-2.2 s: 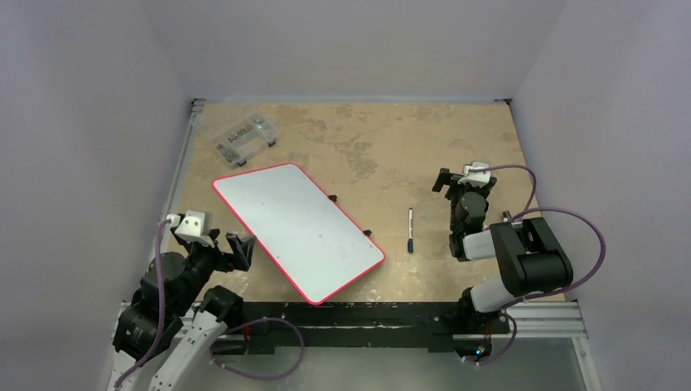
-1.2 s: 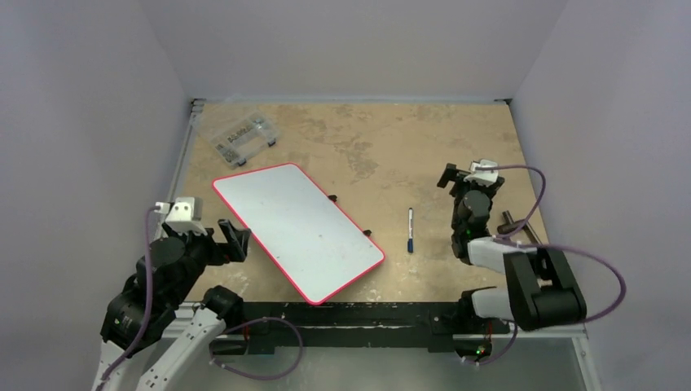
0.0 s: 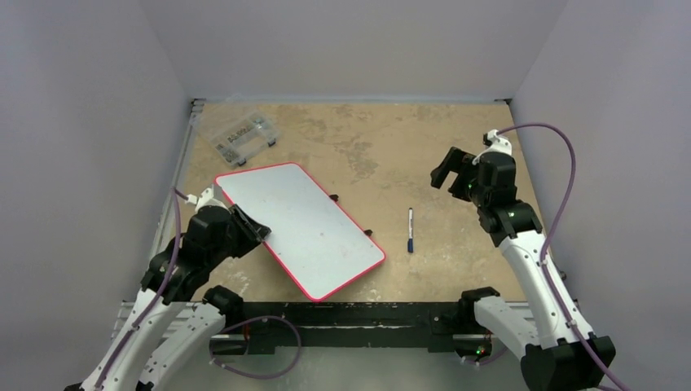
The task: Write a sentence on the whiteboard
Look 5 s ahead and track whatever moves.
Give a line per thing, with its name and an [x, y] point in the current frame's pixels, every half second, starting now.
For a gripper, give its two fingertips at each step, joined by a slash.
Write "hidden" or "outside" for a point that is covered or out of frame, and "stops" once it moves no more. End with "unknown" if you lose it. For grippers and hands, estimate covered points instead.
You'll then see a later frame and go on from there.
red-framed whiteboard: [301, 228] [321, 224] [323, 215] [322, 204] [328, 194] [334, 182] [332, 187] [338, 190] stops
robot's left gripper: [263, 234]/[269, 230] [282, 216]/[282, 216] [286, 202]/[287, 202] [293, 180]/[293, 180] [308, 163]/[309, 163] [318, 148]/[318, 147] [314, 153]/[314, 153] [318, 154]/[318, 154] [309, 155]/[315, 156] [302, 147]/[315, 149] [294, 143]/[311, 147]
robot's right gripper: [433, 171]/[461, 182] [427, 182]/[454, 192] [427, 184]/[454, 194] [427, 187]/[456, 196] [427, 191]/[455, 201] [425, 195]/[453, 204] [420, 202]/[444, 212] [416, 210]/[439, 219] [407, 221]/[428, 227] [403, 217]/[420, 220] [408, 220]/[412, 220]

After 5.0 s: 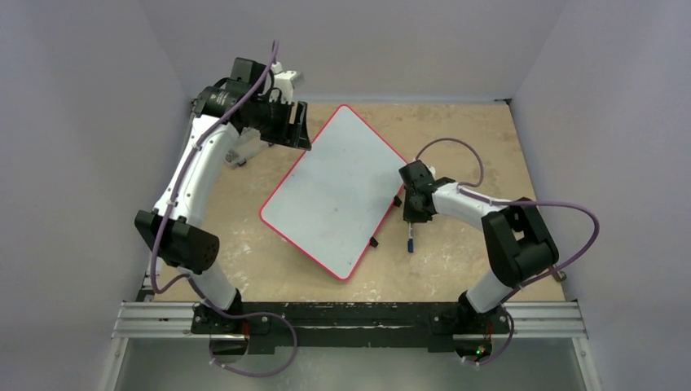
white marker pen: [410, 228] [410, 210] [410, 174] [409, 155] [410, 147] stops
blue marker cap: [410, 246] [404, 229] [395, 190] [390, 166] [390, 157] [390, 153] [390, 153] [391, 153] [392, 154] [391, 152] [382, 150]
robot's left gripper: [293, 143]/[310, 147] [288, 147]/[305, 154] [330, 154]/[342, 161] [362, 140]/[372, 146] [377, 142]/[386, 146] [385, 148]/[393, 152] [387, 151]/[394, 154] [394, 156]/[397, 157] [395, 157]/[396, 158] [395, 158]/[396, 159] [385, 156]/[385, 157]
robot's right gripper: [409, 220]/[411, 220] [411, 204]/[411, 204] [416, 164]/[416, 164] [418, 149]/[418, 149] [418, 143]/[418, 143] [419, 139]/[419, 139] [420, 139]/[420, 140] [420, 140]/[420, 140] [417, 134]/[415, 152] [417, 138]/[424, 149] [389, 160]/[399, 153]

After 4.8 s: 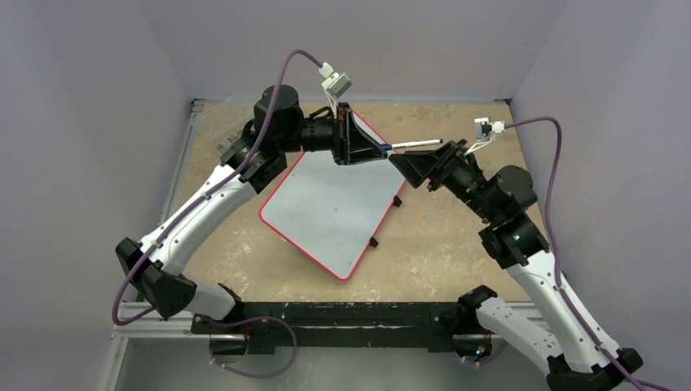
white marker pen: [413, 144] [411, 154] [408, 162] [407, 163] [406, 164] [404, 167] [403, 170] [403, 170] [401, 171] [396, 172] [386, 174]
blue marker cap: [383, 147] [379, 156] [376, 163] [374, 165] [373, 166] [371, 169] [369, 172] [369, 172] [368, 173] [363, 175] [348, 180]
robot's left gripper: [386, 152]/[387, 153] [381, 161]/[381, 162] [377, 167]/[377, 168] [375, 169]/[375, 171] [374, 172]/[374, 173] [372, 175]/[372, 177] [373, 171]/[373, 178] [373, 175]/[373, 176] [373, 178]/[373, 179] [367, 179]/[367, 180] [351, 183]/[351, 184]
robot's right gripper: [393, 155]/[404, 153] [389, 165]/[394, 155] [389, 168]/[392, 159] [389, 166]/[390, 160] [387, 168]/[389, 162] [387, 167]/[387, 166] [386, 168]/[386, 168] [386, 170]/[386, 170] stops

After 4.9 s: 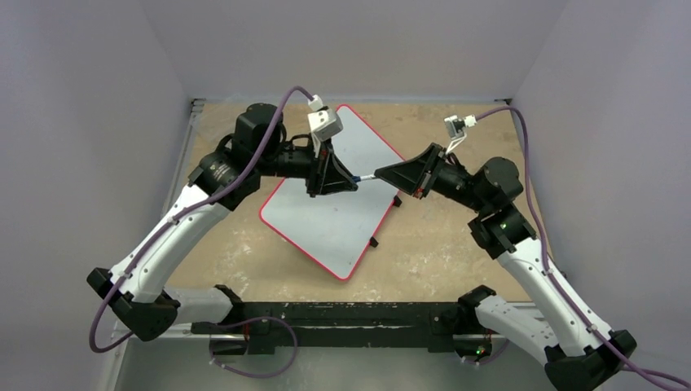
white marker pen: [384, 175] [396, 164] [401, 166] [407, 169] [411, 177] [412, 181] [413, 182] [416, 187] [418, 192] [421, 200] [423, 204]
blue marker cap: [352, 179] [319, 181] hidden hidden hidden hidden hidden hidden [227, 228] stops
robot's left gripper: [356, 183]/[356, 184] [322, 184]/[323, 185] [272, 182]/[274, 182] [244, 201]/[246, 201] [240, 206]/[242, 206] [238, 220]/[241, 217] [227, 221]/[242, 209] [224, 177]/[245, 167] [267, 147]/[287, 150] [294, 146]/[306, 148] [301, 156]/[307, 155]
robot's right gripper: [379, 171]/[379, 171] [392, 161]/[392, 161] [397, 161]/[398, 162] [404, 165]/[405, 165] [404, 173]/[405, 173] [405, 178]/[406, 178] [406, 179]/[406, 179] [408, 182]/[409, 182] [412, 186]/[413, 186] [416, 196]/[416, 196] [418, 200]/[418, 200]

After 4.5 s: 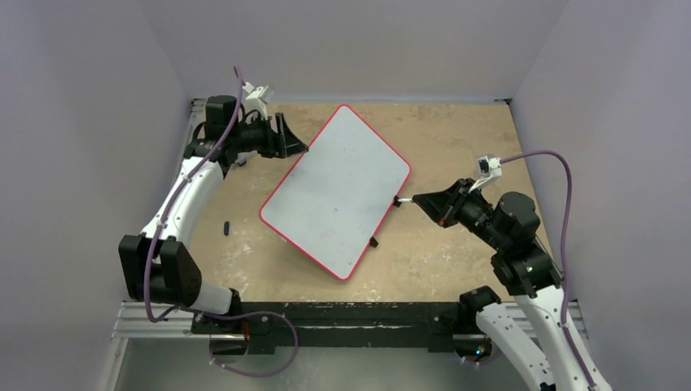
red-framed whiteboard: [336, 192] [340, 192] [345, 192] [354, 194] stops
white marker pen: [421, 200] [423, 204] [424, 208] [427, 210] [428, 210] [421, 205] [413, 200] [408, 195] [397, 191] [365, 193] [335, 198]
robot's left gripper: [294, 146]/[306, 148] [301, 155]/[307, 155] [319, 149]/[325, 149] [339, 153]/[347, 154] [306, 150]/[322, 151] [311, 166]/[320, 166] [321, 170]/[324, 169] stops
robot's right gripper: [416, 196]/[416, 196] [418, 200]/[418, 199] [418, 203]/[419, 203] [420, 207]/[421, 206] [420, 206]/[421, 206] [412, 200]/[413, 200] [407, 196]/[408, 196] [404, 192]/[404, 192] [392, 187]/[393, 187] [356, 191]/[357, 190] [323, 198]/[323, 197]

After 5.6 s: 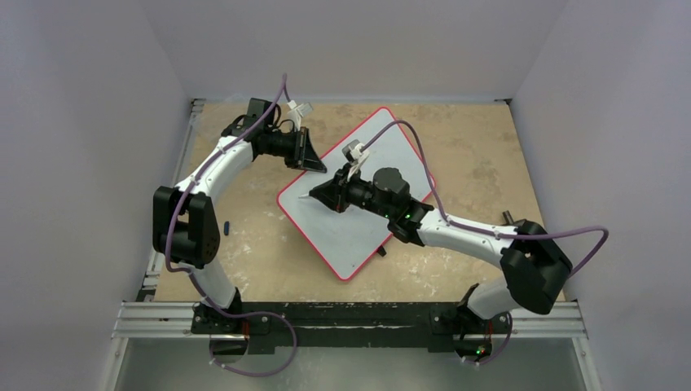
white marker pen: [321, 192] [320, 187] [314, 191] [315, 195] [320, 195] [324, 197] [326, 202] [322, 207] [317, 208] [322, 200] [327, 190]
robot's right gripper: [312, 191]/[313, 191] [311, 185]/[312, 185] [305, 191]/[305, 190] [306, 194]/[307, 194] [313, 193]/[313, 193] [316, 192]/[316, 192] [319, 199]/[320, 199] [315, 208]/[316, 207] [307, 209]/[307, 208] [318, 195]/[319, 195] [318, 187]/[319, 187]

